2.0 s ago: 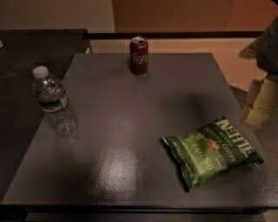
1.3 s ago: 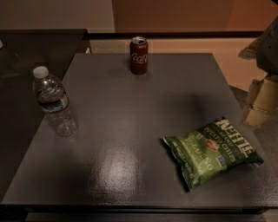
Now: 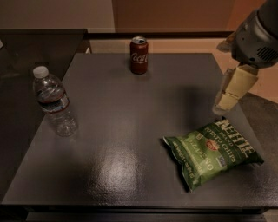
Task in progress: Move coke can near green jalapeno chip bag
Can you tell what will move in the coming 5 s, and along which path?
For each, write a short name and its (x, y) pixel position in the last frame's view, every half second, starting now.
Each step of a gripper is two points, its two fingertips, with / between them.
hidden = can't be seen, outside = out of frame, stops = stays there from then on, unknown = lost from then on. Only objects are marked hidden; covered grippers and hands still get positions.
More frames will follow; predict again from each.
robot gripper with yellow fingers: (218, 112)/(218, 47) (199, 103)/(204, 42) (184, 93)/(194, 38) (171, 83)/(187, 36) (160, 74)/(181, 36) (155, 69)/(173, 36) (148, 69)/(167, 38) (146, 68)/(164, 39) (143, 68)/(160, 40) (140, 67)/(155, 40) (136, 67)/(149, 41)

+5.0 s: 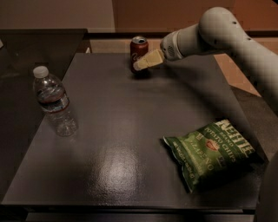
red Coca-Cola can: (139, 55) (139, 55) (139, 55) (139, 55) (139, 52) (140, 50) (146, 47) (150, 45) (160, 51) (172, 63) (182, 71)
robot gripper with yellow fingers: (136, 67)/(149, 41) (133, 65)/(146, 40) (130, 63)/(142, 40) (129, 59)/(137, 43) (130, 54)/(135, 44) (131, 51)/(136, 41) (137, 48)/(142, 38) (141, 46)/(146, 35) (150, 53)/(154, 41) (162, 66)/(166, 52) (172, 75)/(176, 60)

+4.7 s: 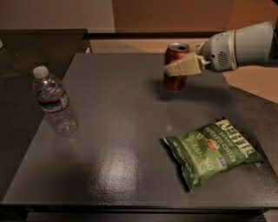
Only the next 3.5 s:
red Coca-Cola can: (176, 67) (185, 73) (194, 80) (199, 88) (200, 92) (203, 93) (205, 93) (206, 93)
robot gripper with yellow fingers: (166, 70)/(170, 55) (175, 78)/(179, 62) (184, 86)/(187, 69) (190, 94)/(194, 77) (192, 98)/(195, 81) (194, 99)/(197, 81) (195, 99)/(199, 81) (197, 99)/(200, 81)

